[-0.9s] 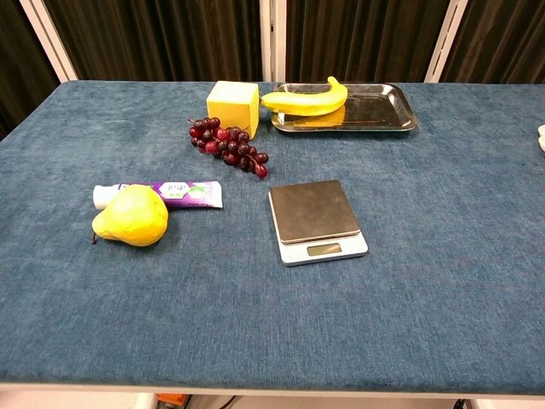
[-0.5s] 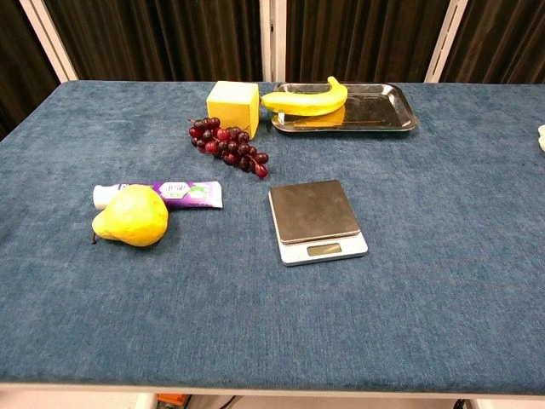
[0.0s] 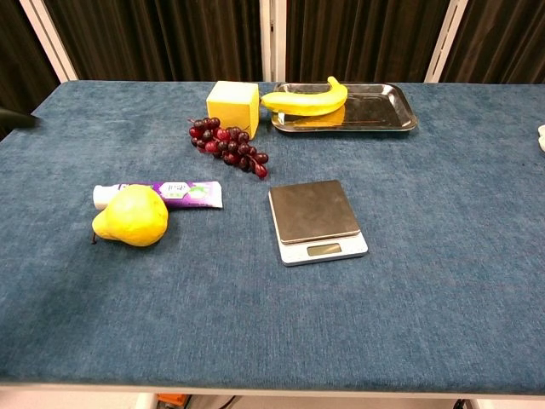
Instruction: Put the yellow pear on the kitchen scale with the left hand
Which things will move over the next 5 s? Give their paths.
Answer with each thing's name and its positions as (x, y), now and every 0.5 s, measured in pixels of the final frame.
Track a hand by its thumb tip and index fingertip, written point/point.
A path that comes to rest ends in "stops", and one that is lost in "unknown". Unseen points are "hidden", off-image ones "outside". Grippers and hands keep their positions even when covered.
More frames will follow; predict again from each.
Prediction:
left robot hand: outside (185, 303)/(242, 225) (208, 304)/(259, 234) (242, 307)/(288, 247) (247, 312)/(291, 253) (250, 314)/(293, 256) (248, 315)/(290, 257) (252, 316)/(294, 262) (251, 298)/(295, 237) (201, 265)/(243, 193) (162, 247)/(199, 173)

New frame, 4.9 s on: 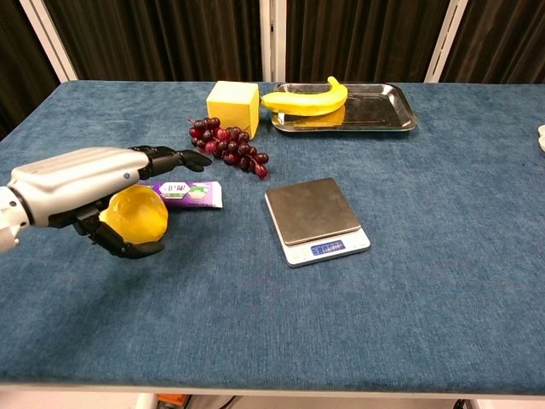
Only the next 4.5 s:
yellow pear: (132, 216) (129, 219) (136, 215) (205, 180) (263, 174) (294, 181) (307, 190) (315, 198) stops
left robot hand: (163, 246)/(202, 170) (158, 248)/(187, 189) (164, 243)/(180, 206) (234, 207)/(246, 175) (294, 197)/(301, 169) (326, 201)/(329, 176) (341, 207)/(343, 177) (351, 214)/(359, 160) (344, 220)/(359, 132) (213, 202)/(227, 100)

